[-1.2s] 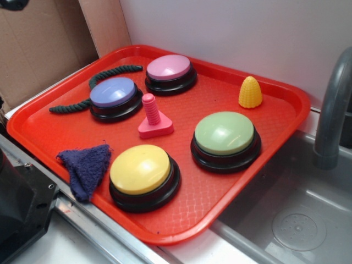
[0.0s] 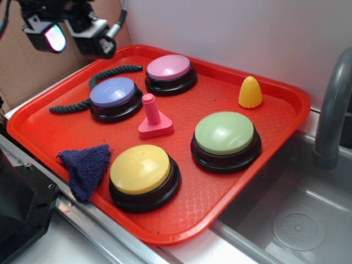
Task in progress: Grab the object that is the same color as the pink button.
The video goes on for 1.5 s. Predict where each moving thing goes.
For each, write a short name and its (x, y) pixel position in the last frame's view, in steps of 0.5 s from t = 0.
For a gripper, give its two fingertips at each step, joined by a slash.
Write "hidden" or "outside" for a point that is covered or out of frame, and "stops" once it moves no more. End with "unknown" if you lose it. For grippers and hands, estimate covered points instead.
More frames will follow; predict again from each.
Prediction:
robot's right gripper: (69, 56)/(108, 60) (108, 86)/(150, 85) (130, 109)/(170, 111) (141, 115)/(167, 117)

